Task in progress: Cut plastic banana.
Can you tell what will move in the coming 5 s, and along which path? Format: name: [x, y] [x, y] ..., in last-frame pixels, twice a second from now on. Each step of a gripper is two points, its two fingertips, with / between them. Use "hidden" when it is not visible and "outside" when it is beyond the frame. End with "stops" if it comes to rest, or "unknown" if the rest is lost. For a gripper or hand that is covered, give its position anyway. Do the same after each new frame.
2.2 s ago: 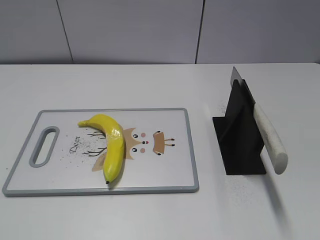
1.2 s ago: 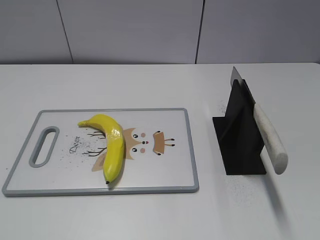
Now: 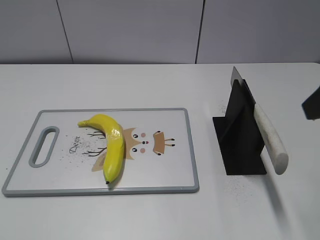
knife with white handle: [257, 116] [257, 116] [257, 116] [271, 89] [269, 60] [229, 45] [173, 47] [132, 54] [129, 66] [129, 98] [131, 119]
robot's left gripper: outside outside outside outside outside outside outside/[22, 14] [69, 27]/[69, 54] [81, 73]/[82, 77] [90, 115]/[91, 118] [95, 137]/[96, 140]
robot's right gripper: [312, 112]/outside [261, 140]/[292, 138] [257, 152]/[269, 152] [268, 133]/[279, 134] [300, 95]/[311, 94] [243, 74]/[251, 71] [209, 62]/[212, 57] [176, 70]/[176, 64] [176, 79]/[176, 73] [175, 111]/[175, 104] [173, 134]/[174, 128]

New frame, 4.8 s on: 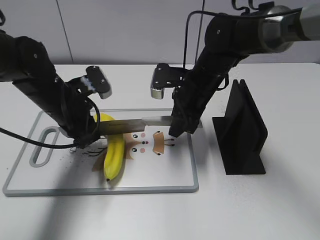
knife with white handle: [131, 125] [129, 105] [126, 77] [148, 72] [185, 35] [229, 36] [257, 62] [272, 85] [269, 105] [265, 118] [262, 122]
robot's left gripper: [95, 138]/[96, 142] [86, 116]/[87, 118] [74, 88]/[75, 93] [53, 37]/[73, 66] outside outside outside stops
robot's right gripper: [173, 137]/[174, 130] [173, 107]/[174, 99] [171, 84]/[173, 75] [185, 81]/[187, 75] [198, 39]/[205, 36] [270, 54]/[280, 54] [280, 98]/[291, 99] [275, 105]/[285, 105] [279, 129]/[290, 130] [265, 148]/[294, 150] [296, 117]/outside

